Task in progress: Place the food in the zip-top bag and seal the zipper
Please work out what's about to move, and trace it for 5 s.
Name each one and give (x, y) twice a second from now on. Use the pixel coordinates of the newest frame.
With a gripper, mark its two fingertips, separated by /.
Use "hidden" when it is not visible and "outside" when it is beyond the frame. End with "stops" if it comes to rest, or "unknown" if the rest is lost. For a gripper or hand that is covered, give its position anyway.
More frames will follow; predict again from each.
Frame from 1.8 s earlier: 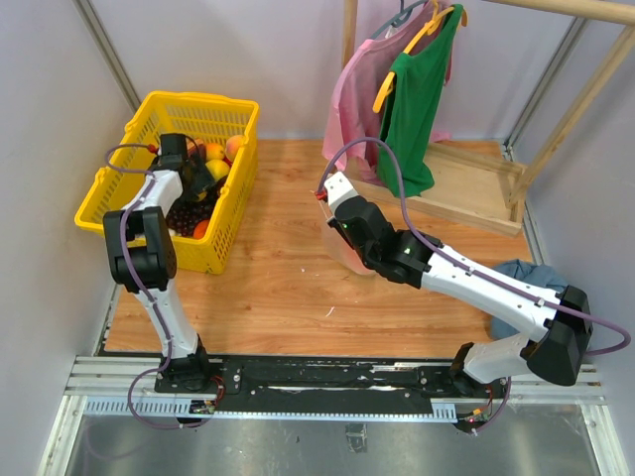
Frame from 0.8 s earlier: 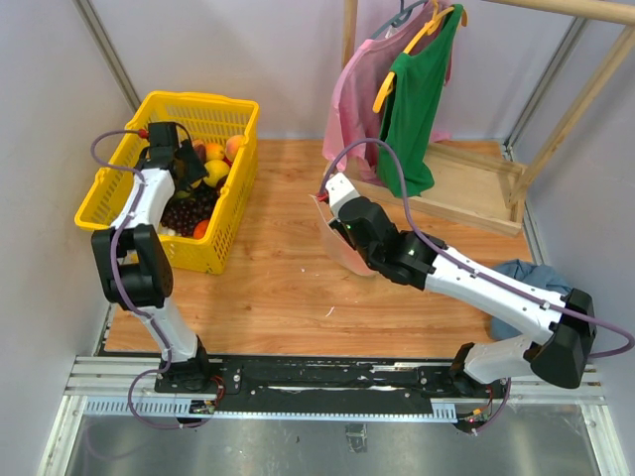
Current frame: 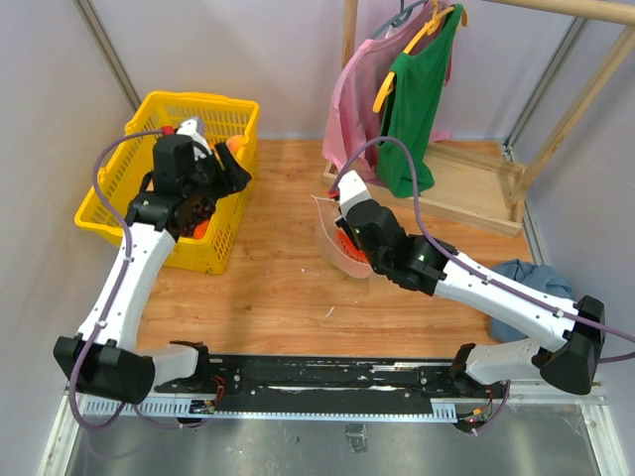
clear zip-top bag: (348, 240) (347, 243) (344, 250) (342, 253) (342, 254) (345, 253) (353, 252) (362, 250) stops
green-yellow mango: hidden (299, 204) (325, 210) (334, 223) (335, 244) (335, 257) (344, 258) (357, 256) (357, 257) (355, 258) (349, 258)
watermelon slice: (353, 249) (350, 251) (345, 255) (356, 258) (358, 262) (355, 261) (362, 260) (372, 258) (372, 259) (370, 260) (367, 260)
robot's left gripper: (229, 182)/(249, 175) (296, 213)/(313, 213) (322, 221)/(340, 222) (319, 235)/(340, 236) (310, 232)/(341, 232) (288, 235)/(319, 233) (311, 251)/(318, 251) (330, 222)/(330, 222) (318, 258)/(337, 257) (329, 263)/(350, 259) (337, 258)/(337, 258)
robot's right gripper: (356, 216)/(356, 216) (350, 218)/(351, 218) (345, 223)/(345, 222) (344, 223)/(344, 223) (344, 226)/(344, 225) (346, 225)/(347, 225) (350, 224)/(351, 223) (373, 219)/(373, 219) stops

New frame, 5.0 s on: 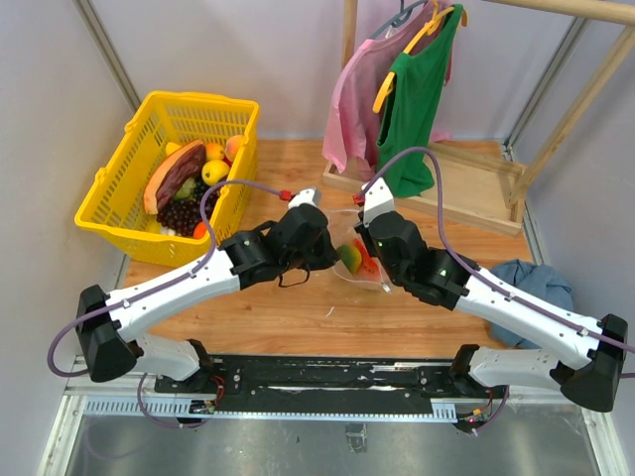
orange: (204, 232) (204, 231) (204, 231) hidden (203, 231) (203, 231) (199, 232) (198, 232) (199, 223) (202, 192) (235, 174)
robot's left gripper: (338, 255)/(338, 255) (337, 240)/(337, 240) (327, 241)/(341, 242) (280, 204)/(314, 202) (180, 181)/(214, 163) (182, 222)/(211, 205) (194, 245)/(222, 230) (200, 245)/(224, 231) (190, 234)/(215, 220) (186, 197)/(214, 183) (220, 188)/(249, 181)
robot's right gripper: (369, 221)/(370, 221) (392, 215)/(393, 214) (384, 217)/(384, 217) (378, 218)/(379, 217) (376, 218)/(377, 217) (375, 217)/(375, 217) (373, 218)/(374, 217) (372, 219)/(373, 218) (371, 219)/(371, 219) (368, 221)/(368, 220) (362, 223)/(363, 223)

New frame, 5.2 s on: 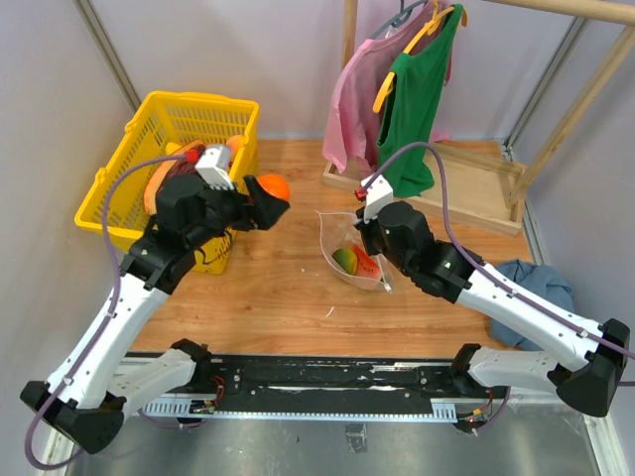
orange: (272, 189) (322, 215) (342, 235) (345, 256) (351, 266) stops
watermelon slice: (364, 264) (366, 265) (372, 269) stops
robot's left gripper: (262, 202)/(288, 204) (327, 222)/(351, 234) (329, 238)/(354, 251) (325, 240)/(353, 255) (322, 237)/(353, 251) (268, 201)/(306, 203) (183, 191)/(219, 177) (169, 216)/(201, 204) (155, 244)/(178, 237) (162, 251)/(170, 249) (167, 237)/(168, 236)

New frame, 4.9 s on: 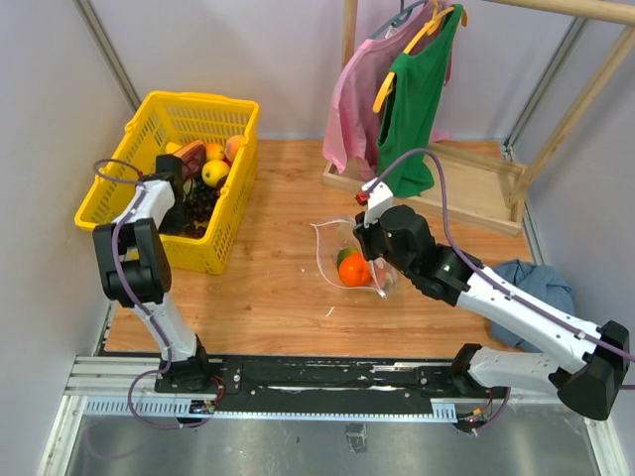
white garlic bulb: hidden hidden (199, 173) (247, 176) (317, 211) (336, 233) (342, 242) (345, 249) (347, 255) stops
robot's left gripper: (167, 240)/(168, 240) (177, 212)/(178, 212) (187, 196)/(188, 195) (243, 195)/(244, 195) (313, 234)/(314, 234) (331, 260)/(332, 260) (332, 251)/(338, 249) (324, 242)/(341, 238) (268, 213)/(299, 206) (201, 204)/(235, 189) (234, 215)/(265, 205)

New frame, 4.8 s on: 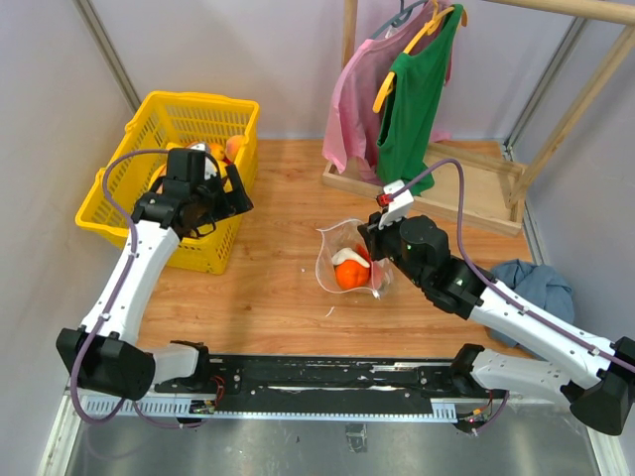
dark red apple: hidden hidden (239, 186) (239, 186) (239, 189) (239, 193) (238, 192) (230, 184) (230, 180) (267, 196) (316, 234)
yellow plastic basket: (174, 181) (191, 184) stops
robot's left gripper: (220, 216)/(252, 205) (251, 200)/(282, 193) (202, 171)/(233, 155) (212, 180)/(233, 166) (232, 187)/(249, 174) (237, 194)/(256, 179) (237, 194)/(254, 181) (219, 184)/(238, 170) (216, 179)/(238, 166) (255, 191)/(279, 186) (310, 229)/(332, 231)

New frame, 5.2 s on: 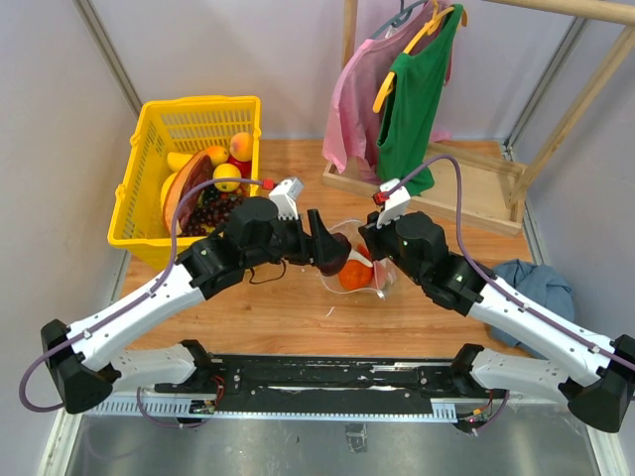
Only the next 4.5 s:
clear zip-top bag: (356, 260) (352, 261) (347, 263) (349, 263) (351, 264) (354, 264) (351, 259) (346, 256) (350, 249) (356, 245)
green-yellow mango: hidden hidden hidden hidden hidden hidden hidden (317, 264) (329, 253) (343, 245)
orange: (354, 274) (348, 274) (341, 271) (348, 275) (352, 275) (355, 273) (347, 270) (337, 266) (340, 258) (349, 254)
white garlic bulb: (354, 257) (352, 257) (348, 255) (350, 256) (349, 256) (348, 257) (345, 253) (347, 251) (353, 243) (362, 239)
dark red apple: (333, 254) (338, 251) (339, 239) (335, 259) (338, 271) (344, 275) (346, 267) (352, 271) (359, 267) (365, 264)
robot's left gripper: (324, 247)/(345, 248) (329, 247)/(352, 243) (328, 232)/(352, 226) (325, 235)/(354, 229) (311, 241)/(340, 238) (306, 277)/(324, 274) (328, 252)/(328, 252) (334, 243)/(334, 243) (328, 234)/(328, 234) (329, 241)/(329, 241)
robot's right gripper: (360, 227)/(361, 227) (358, 229)/(358, 229) (354, 232)/(354, 231) (354, 233)/(355, 233) (355, 233)/(355, 232) (355, 232)/(355, 232) (361, 229)/(362, 229) (374, 228)/(374, 228) (385, 221)/(386, 221) (383, 219)/(383, 219)

